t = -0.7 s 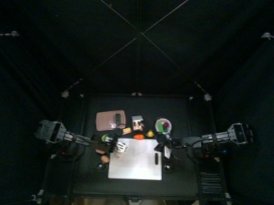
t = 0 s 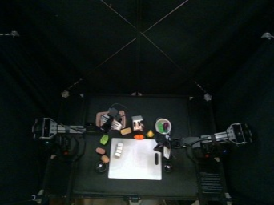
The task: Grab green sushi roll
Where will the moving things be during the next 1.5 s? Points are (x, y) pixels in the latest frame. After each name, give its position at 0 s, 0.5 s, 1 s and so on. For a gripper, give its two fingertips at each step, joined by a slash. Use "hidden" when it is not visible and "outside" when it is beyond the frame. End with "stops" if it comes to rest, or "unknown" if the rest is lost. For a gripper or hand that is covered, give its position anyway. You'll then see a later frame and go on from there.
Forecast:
left gripper: (107, 125)/(121, 128) (114, 123)/(121, 122) (120, 122)/(120, 117) (120, 122)/(121, 117)
right gripper: (154, 149)/(155, 150) (153, 149)/(155, 145) (153, 149)/(154, 141) (153, 149)/(153, 140)

